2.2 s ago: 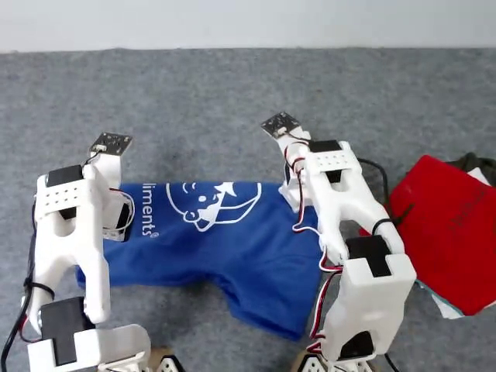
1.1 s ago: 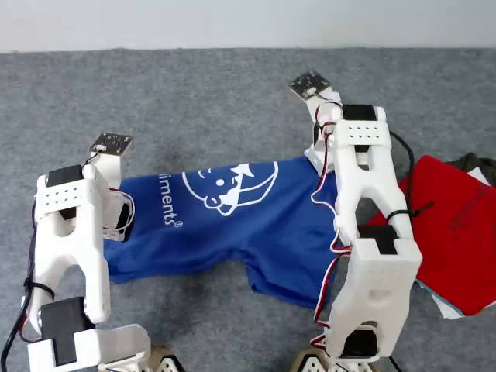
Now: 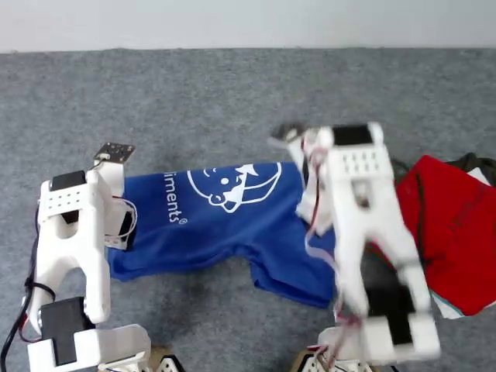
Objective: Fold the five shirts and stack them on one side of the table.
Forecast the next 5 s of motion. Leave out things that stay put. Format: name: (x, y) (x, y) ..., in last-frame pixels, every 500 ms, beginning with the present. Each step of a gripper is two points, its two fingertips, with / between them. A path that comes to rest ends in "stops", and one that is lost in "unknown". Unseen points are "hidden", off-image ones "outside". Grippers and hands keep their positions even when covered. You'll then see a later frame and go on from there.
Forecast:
blue printed shirt: (233, 224) (233, 224) (233, 224) (233, 224) (233, 224) (233, 224) (233, 224) (233, 222) (231, 219) (228, 217) (226, 216)
right gripper: (310, 229)/(335, 222) (314, 248)/(338, 241) (318, 268)/(341, 261) (322, 288)/(344, 281) (321, 294)/(338, 288) (320, 300)/(331, 295) (319, 303)/(326, 299) (315, 288)/(322, 285) (312, 257)/(319, 254) (309, 231)/(316, 228) (303, 213)/(310, 209)

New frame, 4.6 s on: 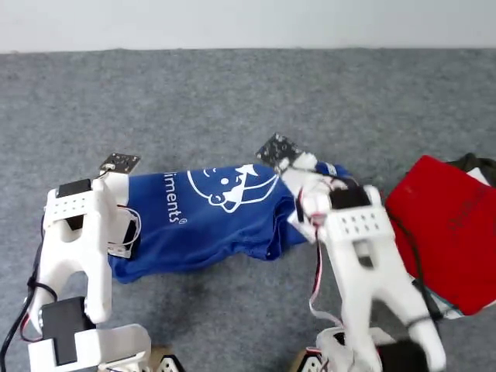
right gripper: (308, 226)/(315, 222) (302, 209)/(309, 206) (307, 203)/(314, 200) (310, 201)/(320, 198) (291, 218)/(313, 213) (267, 220)/(286, 213) (246, 230)/(263, 221) (240, 230)/(257, 221) (257, 224)/(274, 216) (281, 222)/(298, 215) (298, 219)/(315, 212)

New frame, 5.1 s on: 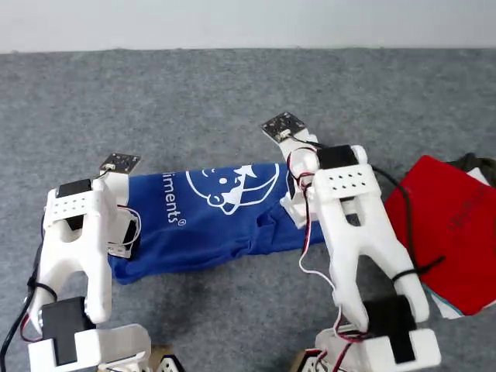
blue printed shirt: (225, 217) (225, 217) (225, 217) (225, 218) (226, 219) (226, 219) (226, 219) (217, 219) (204, 220) (191, 221) (198, 219)
left gripper: (130, 257)/(120, 257) (130, 257)/(120, 257) (130, 259)/(120, 259) (131, 266)/(121, 265) (126, 248)/(113, 248) (135, 224)/(108, 225) (131, 227)/(103, 230) (117, 228)/(96, 232) (103, 227)/(88, 231) (88, 226)/(80, 229) (118, 204)/(112, 205)
right gripper: (298, 218)/(316, 212) (280, 232)/(297, 225) (266, 244)/(282, 236) (269, 243)/(286, 235) (290, 231)/(307, 223) (294, 237)/(311, 230) (295, 241)/(312, 234) (301, 238)/(318, 232) (310, 234)/(327, 229) (319, 230)/(336, 226) (333, 230)/(350, 228)

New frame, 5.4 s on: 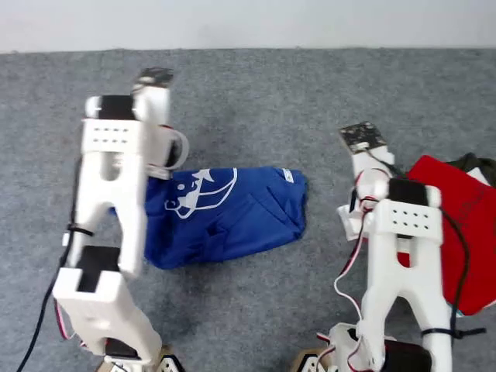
blue printed shirt: (209, 217) (236, 213) (244, 211) (250, 210) stops
left gripper: (158, 177)/(151, 177) (233, 190)/(226, 187) (267, 196)/(260, 192) (295, 203)/(289, 198) (301, 211)/(294, 206) (307, 213)/(293, 206) (295, 197)/(271, 186) (262, 171)/(234, 163) (238, 188)/(208, 182) (220, 201)/(188, 197) (217, 199)/(184, 195)
right gripper: (346, 232)/(364, 232) (372, 236)/(390, 239) (372, 236)/(390, 239) (372, 236)/(390, 239) (373, 236)/(391, 239) (381, 236)/(399, 239) (388, 235)/(407, 239) (361, 228)/(379, 229) (293, 210)/(310, 206) (239, 198)/(256, 191) (259, 218)/(276, 210)

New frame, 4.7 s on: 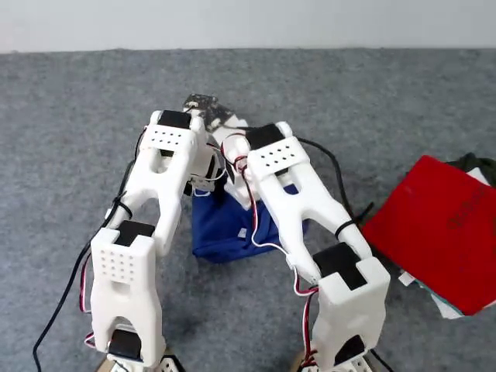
blue printed shirt: (250, 210) (249, 212) (249, 212) (249, 212) (251, 216) (253, 221) stops
right gripper: (241, 205)/(257, 197) (271, 226)/(288, 219) (274, 217)/(291, 209) (253, 179)/(270, 173) (251, 199)/(268, 193) (262, 210)/(279, 205) (267, 221)/(284, 215) (272, 231)/(289, 224) (281, 226)/(298, 219) (265, 212)/(281, 205) (270, 226)/(284, 219)

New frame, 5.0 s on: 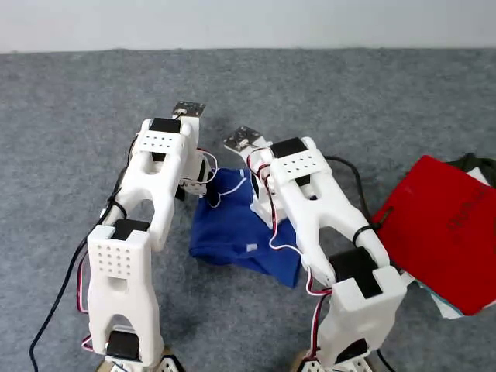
blue printed shirt: (253, 222) (254, 222) (255, 222) (255, 221) (255, 221) (255, 220) (256, 214) stops
left gripper: (215, 206)/(181, 200) (215, 206)/(181, 200) (215, 206)/(181, 200) (215, 206)/(181, 200) (215, 206)/(181, 200) (215, 206)/(181, 200) (215, 206)/(181, 200) (205, 197)/(169, 195) (187, 191)/(152, 191) (184, 188)/(149, 188) (184, 188)/(149, 188)
right gripper: (270, 226)/(284, 219) (289, 222)/(305, 217) (309, 218)/(326, 215) (313, 216)/(328, 213) (307, 213)/(319, 210) (301, 211)/(310, 208) (295, 192)/(303, 189) (293, 190)/(301, 187) (291, 190)/(304, 186) (295, 199)/(312, 194) (276, 209)/(293, 203)

